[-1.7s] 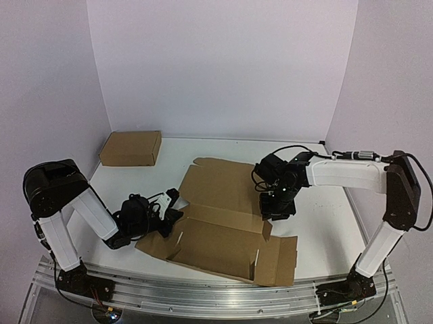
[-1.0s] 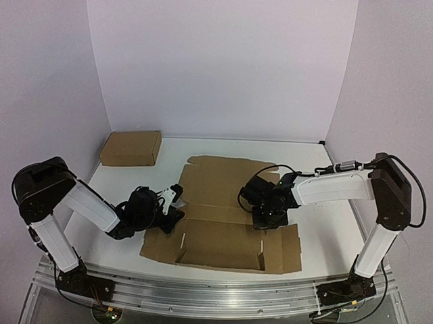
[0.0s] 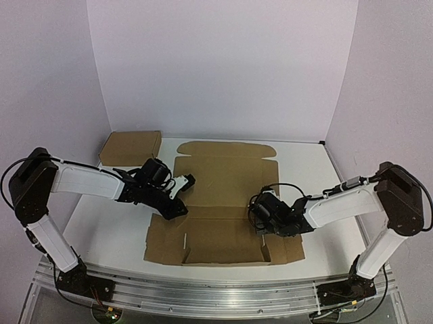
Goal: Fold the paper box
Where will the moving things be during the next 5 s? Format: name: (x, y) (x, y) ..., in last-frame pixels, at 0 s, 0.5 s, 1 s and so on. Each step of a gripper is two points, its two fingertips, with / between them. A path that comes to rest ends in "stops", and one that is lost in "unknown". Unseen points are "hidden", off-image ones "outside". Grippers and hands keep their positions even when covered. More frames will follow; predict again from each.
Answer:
brown cardboard box with lid flaps: (225, 209) (227, 207) (219, 201) (217, 195) (215, 196) (212, 194) stops
robot's left gripper: (183, 210)/(186, 212) (186, 208)/(186, 208) (181, 192)/(182, 192) (178, 194)/(178, 194) stops
robot's right gripper: (264, 220)/(264, 220) (263, 218)/(264, 218) (242, 209)/(253, 211) (268, 198)/(285, 204) (285, 236)/(293, 241) (259, 224)/(266, 233) (248, 224)/(257, 235) (239, 215)/(254, 224) (235, 230)/(252, 231) (250, 233)/(251, 233) (247, 234)/(256, 233)

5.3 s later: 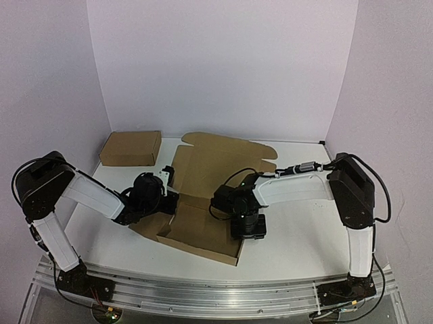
robot's right gripper: (241, 239)/(255, 238) (238, 251)/(243, 251) (244, 247)/(247, 246) (239, 227)/(263, 224) (262, 194)/(279, 198) (243, 218)/(261, 218) (250, 221)/(253, 220) (252, 217)/(253, 217) (240, 218)/(259, 218) (248, 222)/(254, 222) (256, 220)/(257, 220)

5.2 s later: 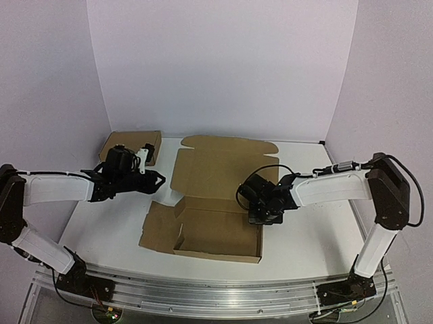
brown cardboard box with lid flaps: (216, 199) (219, 192) (219, 190) (219, 188) (215, 190) (209, 193) (207, 193) (208, 200) (210, 217) (209, 232) (202, 239)
robot's left gripper: (156, 179)/(164, 180) (138, 206)/(145, 205) (159, 215)/(164, 213) (170, 208)/(174, 206) (172, 206)/(184, 205) (166, 212)/(179, 214) (166, 212)/(170, 213) (166, 208)/(166, 209) (168, 208)/(169, 209) (179, 214)/(179, 215) (179, 211)/(179, 212)
robot's right gripper: (260, 217)/(260, 217) (261, 213)/(262, 213) (260, 210)/(261, 210) (257, 210)/(258, 210) (253, 208)/(254, 208) (247, 210)/(248, 210) (242, 212)/(243, 212) (231, 221)/(246, 220) (223, 204)/(240, 200) (237, 151)/(258, 152) (241, 191)/(258, 192)

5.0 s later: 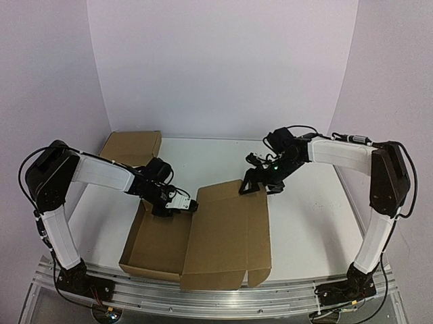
brown cardboard box with lid flaps: (202, 238) (199, 244) (199, 245) (196, 243) (192, 241) (191, 241) (189, 240) (185, 237) (200, 211) (209, 196) (207, 197)
robot's left gripper: (179, 210)/(179, 212) (182, 212)/(180, 217) (180, 203)/(173, 218) (165, 195)/(158, 210) (159, 204)/(158, 206) (160, 198)/(156, 208) (156, 198)/(148, 210) (150, 200)/(150, 201) (150, 200)/(150, 201) (152, 201)/(152, 202) (154, 202)/(159, 209)
robot's right gripper: (241, 192)/(258, 194) (228, 175)/(242, 177) (220, 193)/(232, 197) (220, 193)/(233, 197) (220, 194)/(233, 197) (220, 192)/(233, 196) (221, 193)/(233, 196) (221, 193)/(234, 196) (237, 165)/(254, 172) (255, 173)/(271, 183) (255, 179)/(258, 182)

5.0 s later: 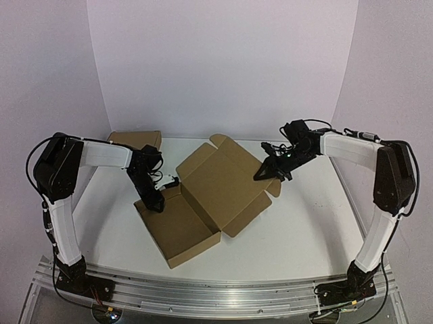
brown cardboard box with lid flaps: (206, 197) (212, 196) (214, 196) (214, 199) (209, 194) (210, 192) (204, 190) (201, 189) (202, 190) (205, 192) (208, 194)
robot's left gripper: (156, 203)/(162, 212) (166, 177)/(170, 193) (181, 145)/(187, 157) (190, 161)/(190, 162) (180, 162)/(180, 162) (179, 160)/(179, 161) (178, 159)/(178, 160) (177, 158)/(178, 159) (176, 160)/(178, 162) (144, 148)/(148, 151) (168, 158)/(168, 165)
robot's right gripper: (255, 179)/(258, 181) (262, 169)/(263, 168) (262, 167)/(263, 167) (261, 165)/(262, 165) (269, 167)/(285, 171) (275, 198)/(286, 203) (250, 188)/(260, 191) (240, 185)/(248, 187) (239, 181)/(239, 181) (248, 173)/(248, 173) (246, 180)/(246, 180)

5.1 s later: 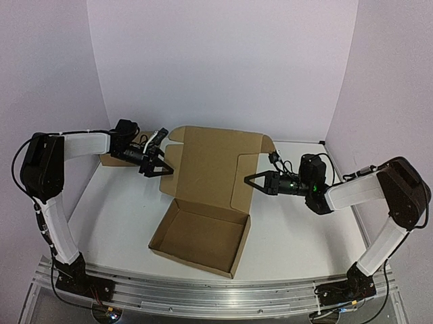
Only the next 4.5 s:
robot's left gripper: (173, 163)/(173, 171) (170, 155)/(169, 164) (160, 159)/(162, 167) (172, 163)/(169, 171) (183, 166)/(179, 172) (182, 168)/(182, 168) (183, 173)/(182, 173) stops
robot's right gripper: (246, 179)/(246, 179) (246, 179)/(246, 179) (246, 179)/(246, 179) (244, 174)/(244, 174) (243, 174)/(243, 174) (243, 174)/(243, 174) (264, 176)/(268, 176) (289, 157)/(294, 156) (265, 164)/(269, 162) (261, 158)/(264, 156)

